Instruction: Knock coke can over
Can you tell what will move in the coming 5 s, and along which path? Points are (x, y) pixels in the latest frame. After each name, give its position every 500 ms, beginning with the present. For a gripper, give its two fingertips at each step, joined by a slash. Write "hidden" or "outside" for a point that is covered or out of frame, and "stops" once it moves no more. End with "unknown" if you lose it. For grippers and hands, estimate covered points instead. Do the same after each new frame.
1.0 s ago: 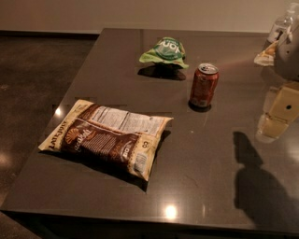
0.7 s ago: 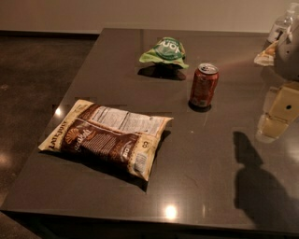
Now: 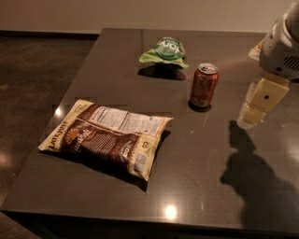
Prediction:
robot gripper: (243, 127)/(247, 98) (230, 116)/(234, 91) (222, 108)/(227, 86) (208, 104)/(216, 82) (193, 99)/(206, 78) (192, 94)/(201, 76) (191, 88)/(197, 75) (191, 85)/(195, 73) (194, 86)/(198, 74) stops

